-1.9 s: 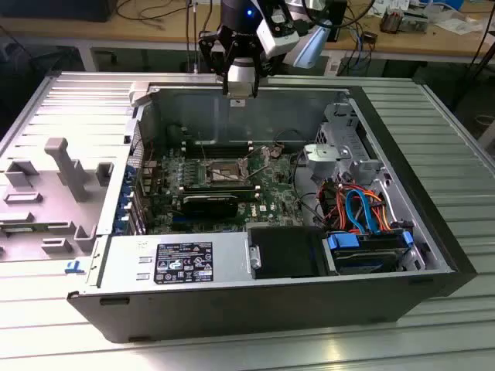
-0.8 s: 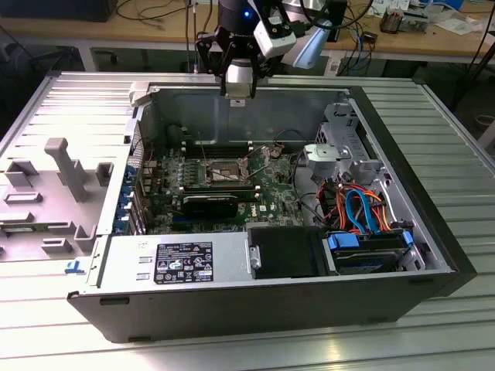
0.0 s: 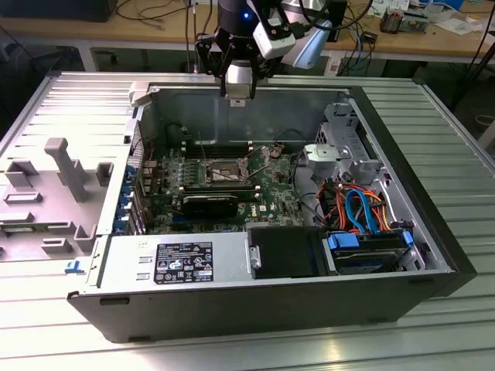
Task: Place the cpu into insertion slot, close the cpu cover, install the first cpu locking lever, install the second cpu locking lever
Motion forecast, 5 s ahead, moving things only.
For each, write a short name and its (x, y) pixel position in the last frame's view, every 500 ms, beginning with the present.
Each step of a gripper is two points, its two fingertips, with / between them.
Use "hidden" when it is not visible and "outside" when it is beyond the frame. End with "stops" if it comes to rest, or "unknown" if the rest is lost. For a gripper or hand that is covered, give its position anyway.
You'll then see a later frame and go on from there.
silver CPU chip: (237, 92) (237, 93) (237, 93) (237, 94) (237, 94) (237, 95) (236, 97) (236, 98) stops

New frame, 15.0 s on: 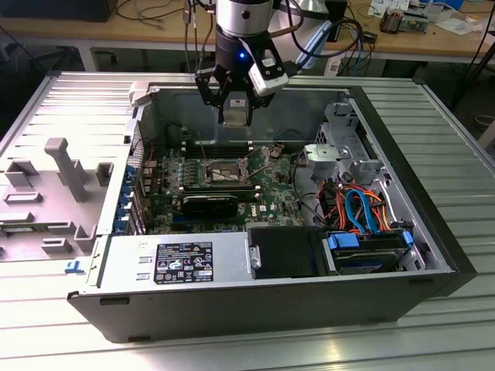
silver CPU chip: (235, 118) (235, 120) (235, 121) (234, 122) (234, 123) (234, 125) (234, 126) (234, 128) (233, 129) stops
gripper: (247, 121)/(223, 121) (247, 122)/(223, 122) (247, 123)/(223, 123) (247, 124)/(223, 124) (246, 126)/(223, 125) (246, 128)/(223, 127) (246, 129)/(223, 128) (246, 131)/(222, 130) (246, 132)/(222, 131) stops

